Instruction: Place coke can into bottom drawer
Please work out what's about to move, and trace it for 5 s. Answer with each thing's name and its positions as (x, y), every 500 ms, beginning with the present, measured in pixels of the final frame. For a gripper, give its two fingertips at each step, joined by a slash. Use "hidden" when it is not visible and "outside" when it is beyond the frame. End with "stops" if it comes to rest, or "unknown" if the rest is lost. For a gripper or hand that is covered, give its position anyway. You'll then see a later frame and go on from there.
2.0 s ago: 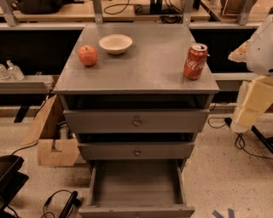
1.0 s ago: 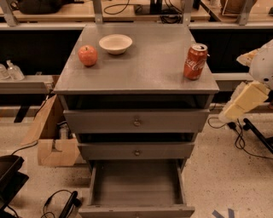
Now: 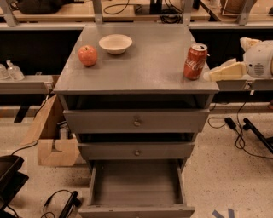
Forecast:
red coke can: (195, 62) (195, 62) (195, 62) (195, 62) (195, 62) (196, 60) (196, 60) (193, 57) (190, 54) (186, 65) (178, 85)
robot gripper: (205, 77)/(241, 40) (203, 78)/(239, 42) (198, 74)/(233, 40) (190, 66)/(224, 35) (187, 64)/(218, 39) (188, 59)/(205, 46) (189, 57)/(200, 49) (185, 55)/(196, 45) (181, 53)/(191, 42) (178, 66)/(188, 52) (171, 86)/(181, 70)

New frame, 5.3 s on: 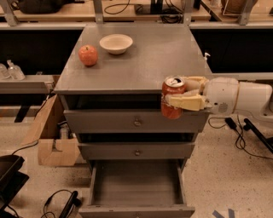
red coke can: (173, 98) (167, 104) (153, 129) (139, 154) (135, 163) (131, 172) (122, 173) (115, 173) (114, 176) (113, 179) (113, 181)
robot gripper: (166, 99)/(176, 82) (161, 106)/(170, 88) (147, 132)/(154, 114) (133, 158)/(139, 141) (129, 166)/(135, 150) (125, 175)/(131, 159) (118, 177)/(123, 162) (111, 177)/(116, 163) (110, 180)/(115, 166) (109, 183)/(113, 170) (110, 185)/(114, 173)

